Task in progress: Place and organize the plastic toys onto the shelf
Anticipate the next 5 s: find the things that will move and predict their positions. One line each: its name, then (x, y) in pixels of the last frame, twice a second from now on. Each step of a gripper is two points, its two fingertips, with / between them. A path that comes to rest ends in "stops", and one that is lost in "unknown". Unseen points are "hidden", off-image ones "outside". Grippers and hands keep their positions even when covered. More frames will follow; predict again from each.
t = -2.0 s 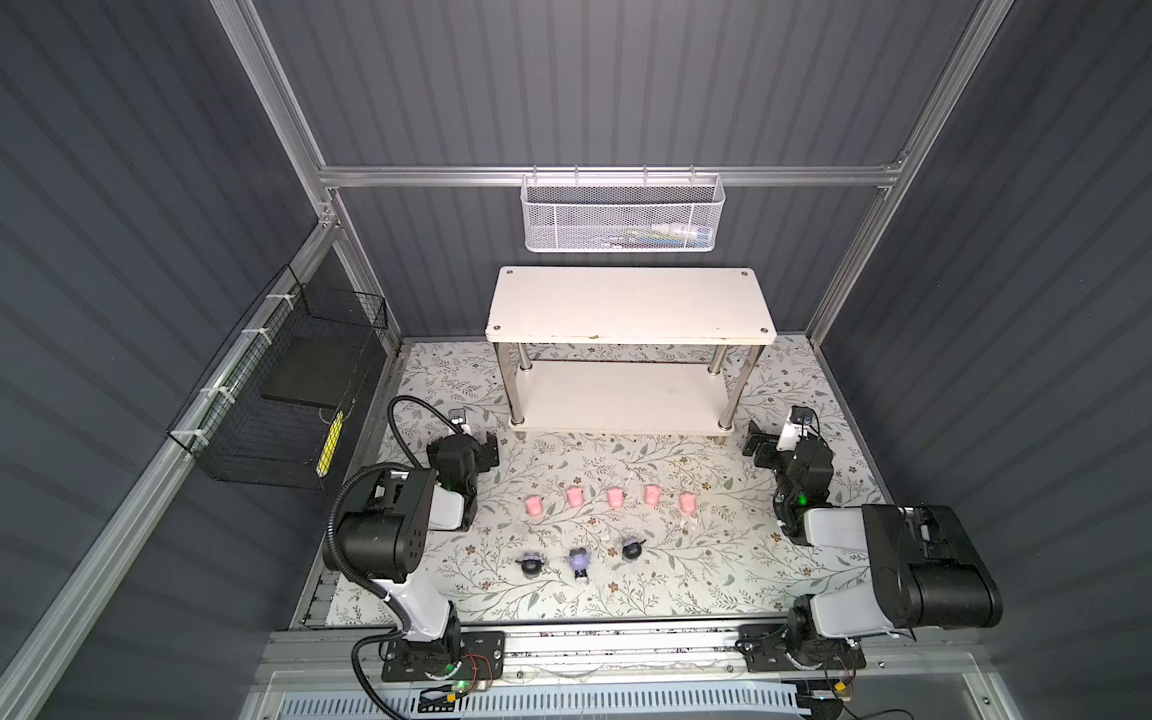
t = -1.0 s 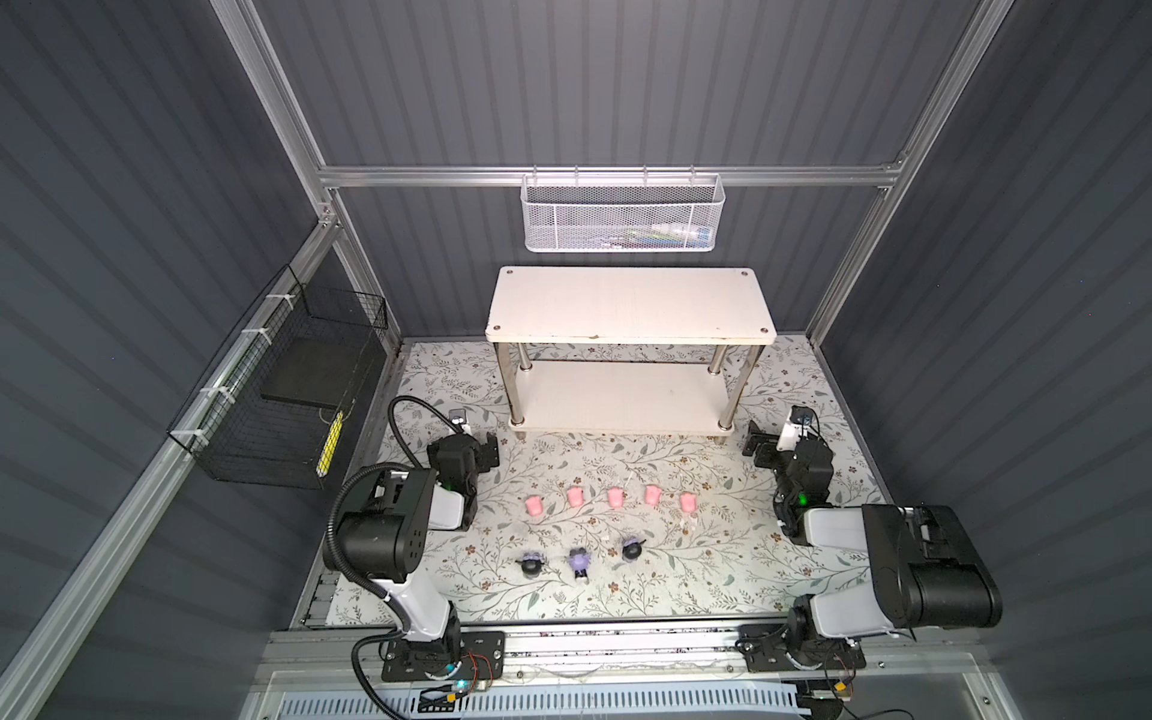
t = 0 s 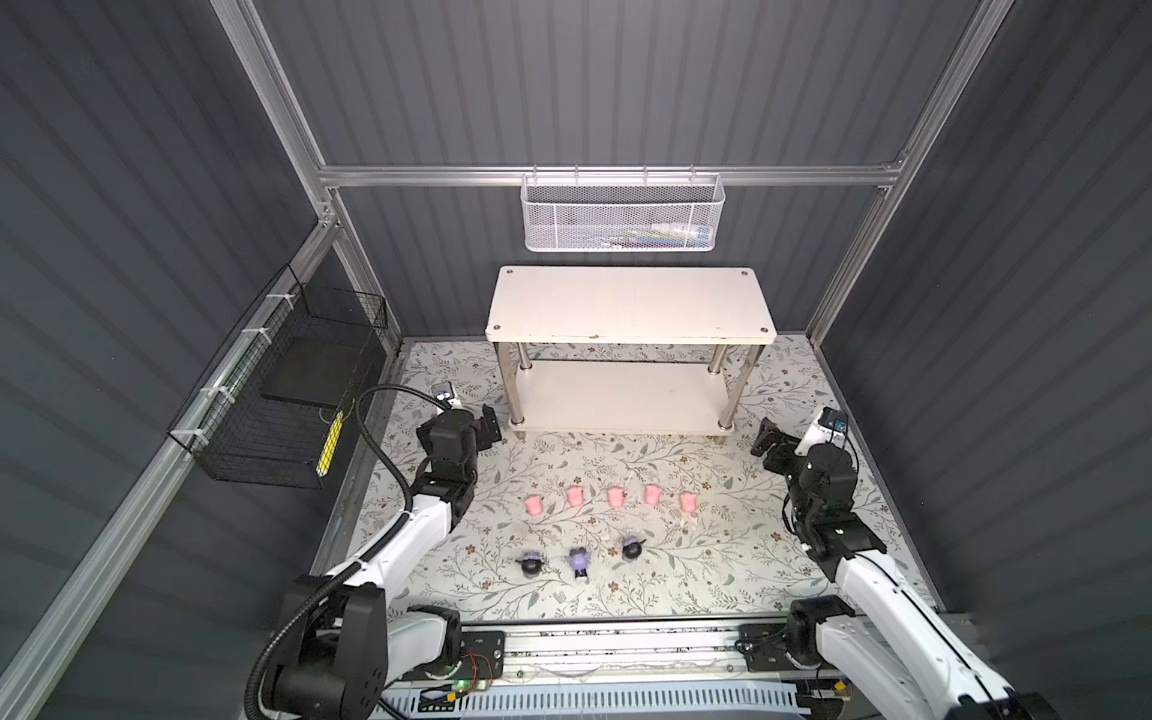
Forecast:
robot's left gripper: (439, 419)/(485, 407) (429, 443)/(474, 422) (427, 459)/(470, 434) (429, 461)/(472, 437) (431, 462)/(473, 438) stops
robot's right gripper: (764, 421)/(810, 437) (718, 478)/(759, 486) (651, 551)/(689, 529) (619, 568)/(658, 538) (616, 561)/(655, 536) (616, 566)/(648, 545) (617, 563)/(641, 547) (621, 557)/(638, 546) (631, 552)/(647, 543) (654, 496)/(672, 491) (675, 445)/(693, 444)

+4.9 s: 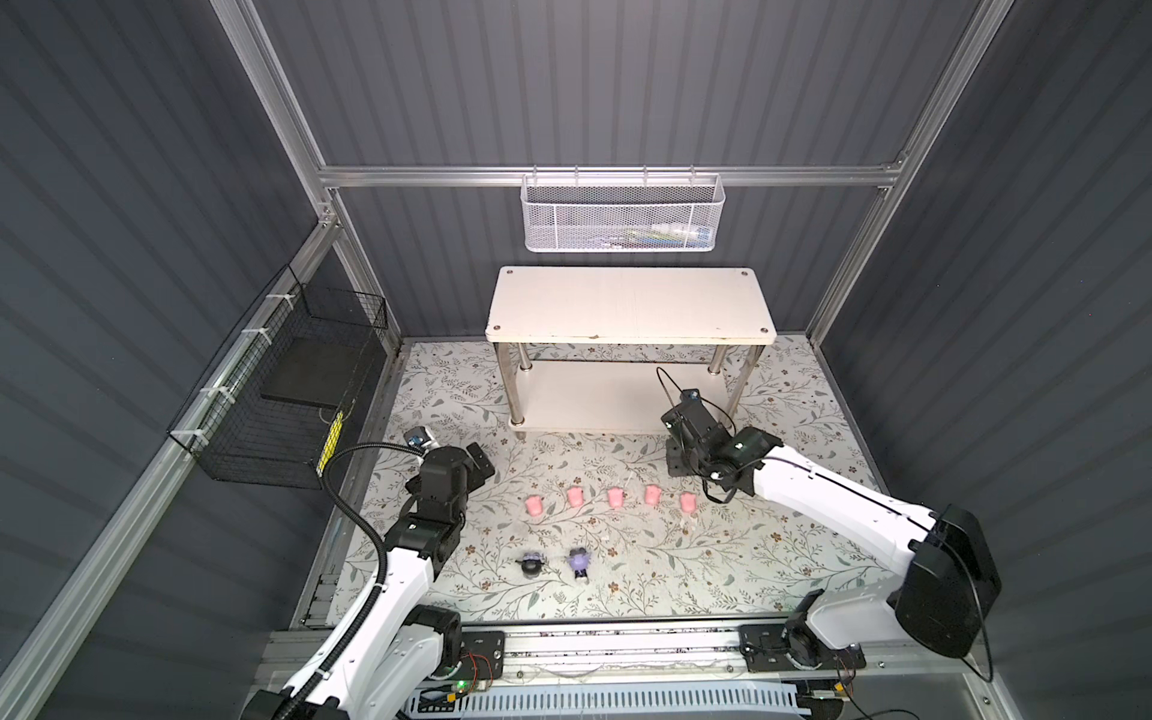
robot's right gripper: (674, 452)/(692, 450) (678, 431)/(696, 431) (678, 419)/(695, 420) (678, 411)/(694, 412) (676, 410)/(693, 411) (676, 407)/(693, 409) stops

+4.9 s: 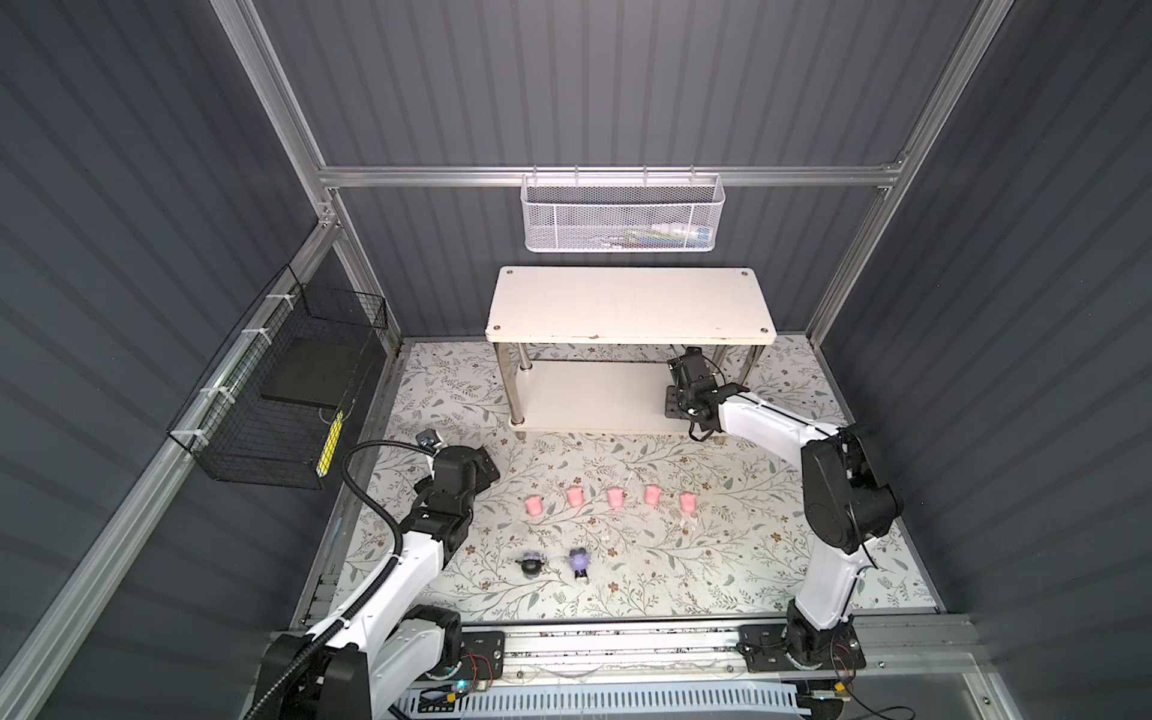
robot's left gripper: (439, 475)/(481, 453) (439, 477)/(481, 454) (439, 477)/(481, 454) (439, 477)/(481, 454) (439, 478)/(481, 456) (437, 478)/(478, 454) (436, 502)/(477, 477) (445, 516)/(485, 491) (443, 497)/(484, 470) (438, 489)/(478, 462) (437, 490)/(478, 463)
robot's right gripper: (672, 400)/(694, 402) (671, 399)/(697, 401) (675, 402)/(704, 405) (676, 408)/(709, 411) (680, 416)/(714, 420) (676, 447)/(710, 447) (676, 473)/(711, 472) (619, 528)/(651, 512) (573, 564)/(601, 538) (571, 579)/(597, 550) (569, 577)/(592, 549)

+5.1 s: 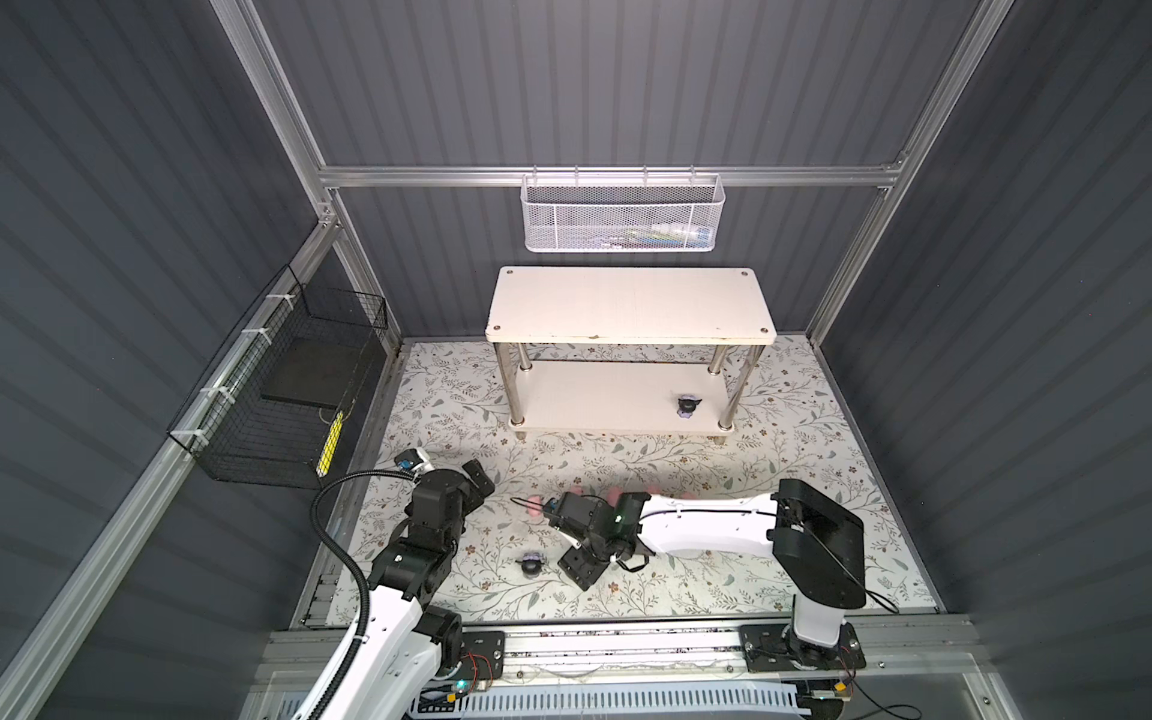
robot's right gripper: (569, 576)/(591, 549) (572, 570)/(588, 550) (577, 562)/(591, 545) (605, 507)/(621, 492) (628, 445)/(645, 434) (636, 417)/(652, 406) (630, 404)/(647, 393) (638, 401)/(657, 392) (645, 400)/(664, 392) (645, 403)/(665, 394) (641, 411)/(660, 402)

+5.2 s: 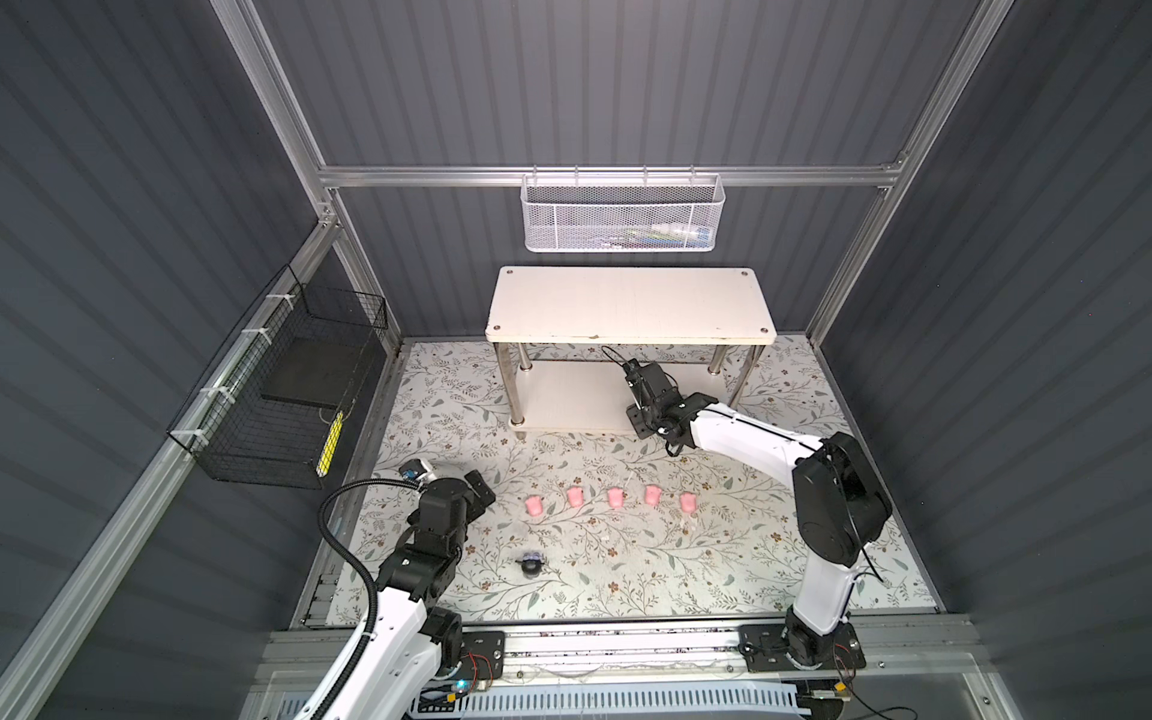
robot's right gripper: (637, 414)/(656, 404) (633, 418)/(653, 408) (633, 419)/(652, 409) (630, 414)/(649, 403) (625, 408)/(649, 395) (631, 410)/(662, 397) (640, 434)/(672, 428) (637, 432)/(668, 430) (631, 423)/(662, 422) (626, 420)/(654, 419) (626, 417)/(649, 416)

